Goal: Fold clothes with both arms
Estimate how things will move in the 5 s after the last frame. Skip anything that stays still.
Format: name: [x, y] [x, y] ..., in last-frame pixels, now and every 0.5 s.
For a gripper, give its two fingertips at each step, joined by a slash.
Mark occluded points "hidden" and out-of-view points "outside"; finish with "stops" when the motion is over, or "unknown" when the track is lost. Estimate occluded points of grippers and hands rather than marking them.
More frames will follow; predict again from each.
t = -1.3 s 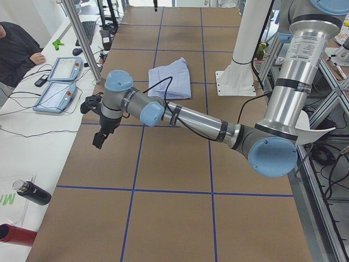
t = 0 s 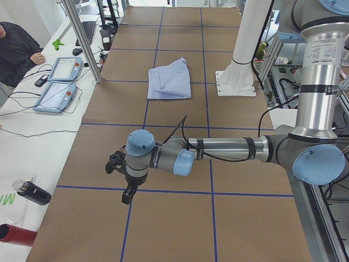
robot's left gripper: [129, 201]/[139, 183] [140, 190]/[146, 170] [147, 188]/[149, 168] [146, 192]/[149, 172] stops
robot's right gripper: [169, 5]/[169, 1] [169, 5]/[169, 1] [170, 5]/[169, 1] [170, 5]/[170, 1] [172, 6]/[172, 1] [174, 5]/[174, 1] stops

